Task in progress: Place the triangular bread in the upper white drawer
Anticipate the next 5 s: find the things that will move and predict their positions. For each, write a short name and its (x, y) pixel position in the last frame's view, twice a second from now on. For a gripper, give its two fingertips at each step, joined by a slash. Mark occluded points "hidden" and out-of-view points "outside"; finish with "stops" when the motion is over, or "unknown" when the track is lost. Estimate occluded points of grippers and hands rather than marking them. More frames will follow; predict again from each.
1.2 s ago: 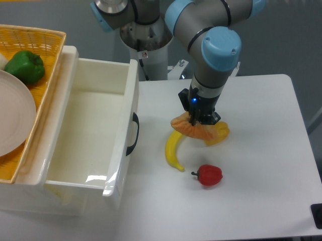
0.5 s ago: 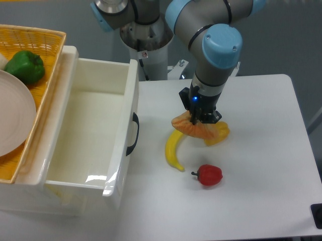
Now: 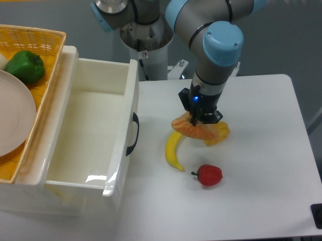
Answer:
triangular bread: (194, 128) (195, 130) (196, 132) (189, 131) (169, 127) (139, 119) (119, 112) (106, 107) (95, 104) (90, 107) (92, 112)
gripper: (194, 122)/(194, 122) (197, 124)/(197, 124) (196, 126)/(196, 126) (192, 125)/(192, 125) (175, 119)/(175, 119) (136, 110)/(136, 110) (115, 103)/(115, 103) (103, 96)/(103, 96) (96, 95)/(96, 95) (89, 98)/(89, 98) (94, 106)/(94, 106)

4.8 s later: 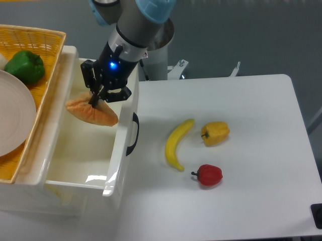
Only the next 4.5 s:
triangular bread: (91, 111) (93, 114) (96, 116) (96, 115) (94, 115) (91, 113) (78, 130) (76, 132) stops
gripper: (93, 104)/(93, 104) (94, 107)/(94, 107) (98, 111)/(98, 110) (99, 111)/(98, 111) (99, 112)/(94, 108) (102, 114)/(89, 104) (99, 114)/(85, 104) (101, 112)/(87, 102) (127, 111)/(111, 101) (163, 119)/(138, 107)

